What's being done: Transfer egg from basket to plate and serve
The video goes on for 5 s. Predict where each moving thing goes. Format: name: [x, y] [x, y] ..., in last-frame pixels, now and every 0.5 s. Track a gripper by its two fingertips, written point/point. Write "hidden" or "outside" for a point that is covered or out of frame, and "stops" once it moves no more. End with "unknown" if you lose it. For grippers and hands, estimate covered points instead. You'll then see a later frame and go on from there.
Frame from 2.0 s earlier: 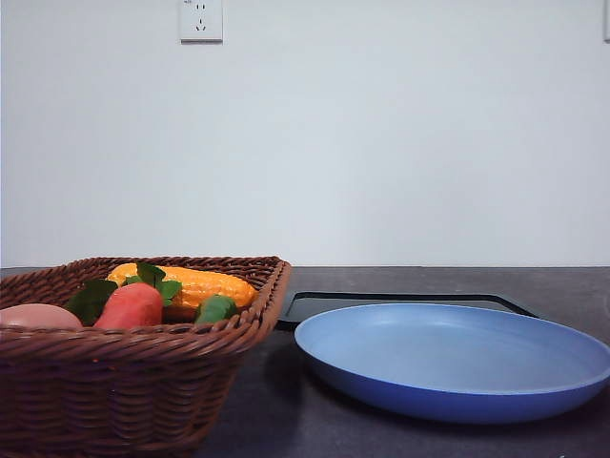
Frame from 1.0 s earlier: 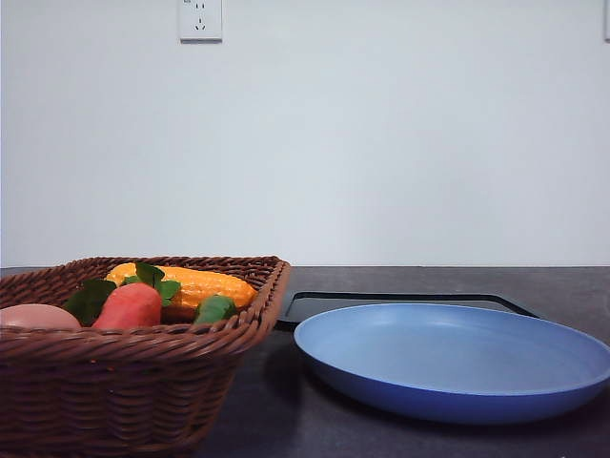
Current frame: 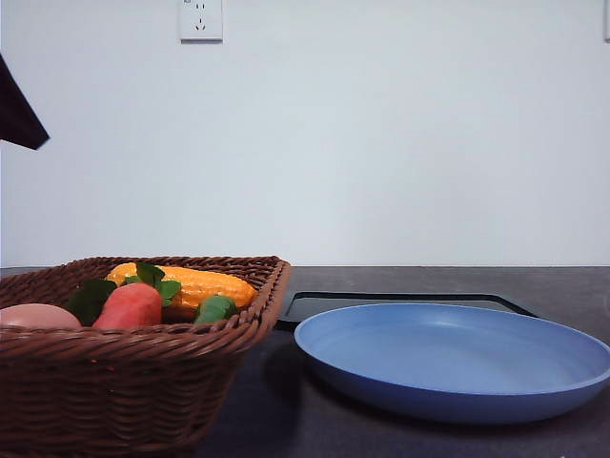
brown egg: [36, 337] [36, 337] [36, 337] [36, 337] [36, 337] [36, 337] [36, 337] [36, 337] [95, 209] [332, 56] [381, 169]
blue plate: [454, 362] [454, 362] [453, 361] [453, 336] [471, 253] [478, 206] [478, 206] [478, 206] [471, 196] [422, 224] [418, 235]
robot's left gripper: [49, 141]/[49, 140] [56, 152]/[83, 123] [56, 152]/[82, 123] [50, 162]/[83, 126] [36, 205]/[57, 201] [29, 322]/[43, 333] [32, 344]/[45, 356] [35, 350]/[39, 354] [116, 212]/[122, 212] [353, 62]/[364, 55] [405, 189]/[418, 185]
robot's right gripper: outside [573, 301]/[603, 319] [548, 354]/[555, 358] [553, 335]/[553, 335] [571, 221]/[571, 221] [580, 182]/[580, 182] [580, 182]/[580, 182] [580, 182]/[580, 182] [570, 176]/[570, 176] [521, 215]/[521, 215] [512, 214]/[512, 214]

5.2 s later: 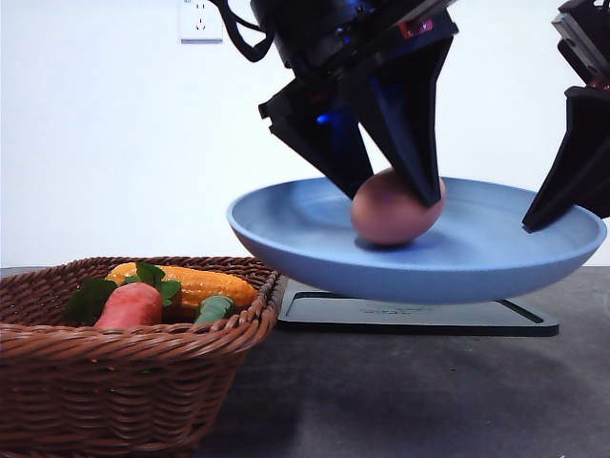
brown egg: [397, 206] [375, 201] [410, 206] [449, 231] [419, 271] [418, 292] stops
blue plate: [417, 239] [417, 235] [414, 223] [411, 234] [409, 269] [410, 291] [414, 295] stops
robot's left gripper: [402, 212]/[418, 210] [381, 216]/[423, 210] [261, 5]/outside outside outside outside outside outside [67, 65]/[67, 65] [52, 101]/[52, 101] [27, 145]/[27, 145]
robot's right gripper: [515, 218]/[515, 218] [518, 221]/[518, 221] [515, 214]/[515, 214] [496, 222]/[496, 222] [473, 282]/[473, 282] [479, 288]/[485, 292] [481, 288]/[502, 301] [518, 201]/[521, 202] [479, 83]/[479, 83] [484, 139]/[484, 139] [483, 171]/[483, 171]

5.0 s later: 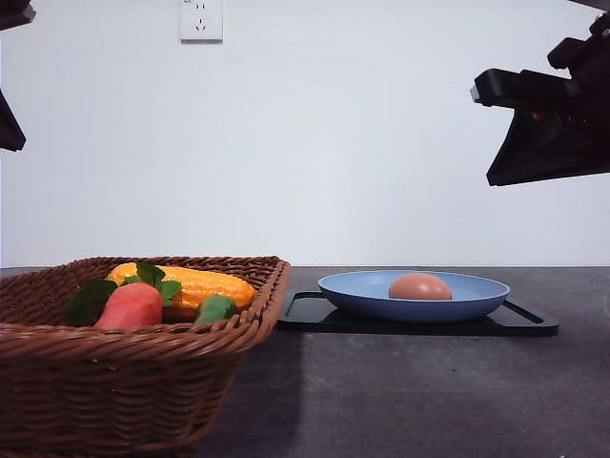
robot's left gripper: [27, 145]/[27, 145] [7, 108]/[7, 108] outside outside outside stops
robot's right gripper: [483, 171]/[483, 171] [483, 171]/[483, 171] [483, 171]/[483, 171] [483, 171]/[483, 171] [483, 171]/[483, 171] [483, 172]/[483, 172] outside outside outside stops

